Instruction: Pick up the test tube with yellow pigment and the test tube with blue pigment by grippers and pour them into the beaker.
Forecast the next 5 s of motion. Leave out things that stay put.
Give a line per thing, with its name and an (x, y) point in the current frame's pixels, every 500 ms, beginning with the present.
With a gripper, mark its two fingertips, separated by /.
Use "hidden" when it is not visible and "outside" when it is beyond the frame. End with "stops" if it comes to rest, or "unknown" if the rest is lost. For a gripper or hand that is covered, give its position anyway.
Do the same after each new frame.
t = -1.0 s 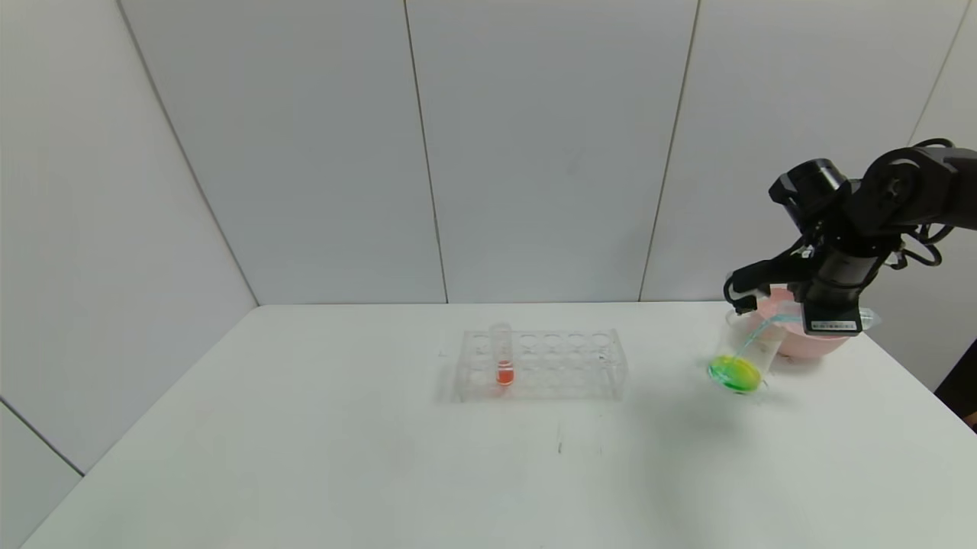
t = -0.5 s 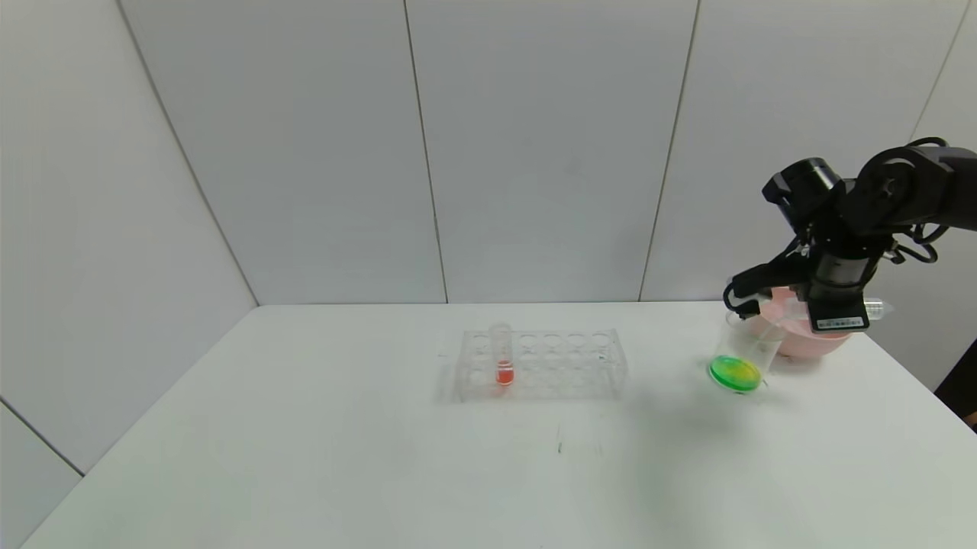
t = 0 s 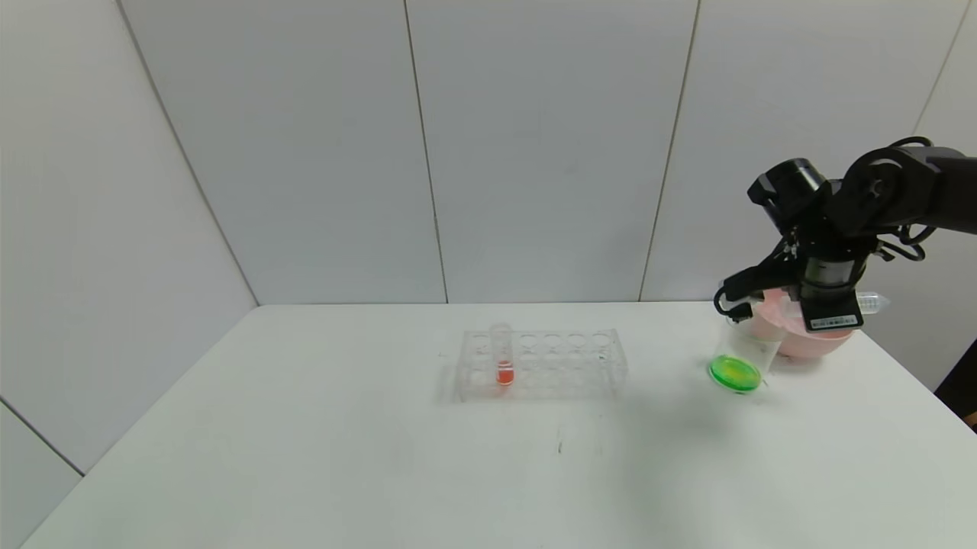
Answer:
clear test tube with blue pigment: (833, 303) (766, 290) (762, 244) (789, 237) (821, 240) (815, 266) (803, 296) (796, 314) stops
robot's right gripper: (818, 316)/(813, 298) (750, 305)/(752, 290) (749, 237)/(757, 228) (775, 224)/(787, 219) (810, 235)/(823, 231) (815, 235)/(830, 233) (799, 265)/(813, 264) (781, 266)/(816, 263) (734, 244)/(779, 236) (784, 221)/(845, 211) outside

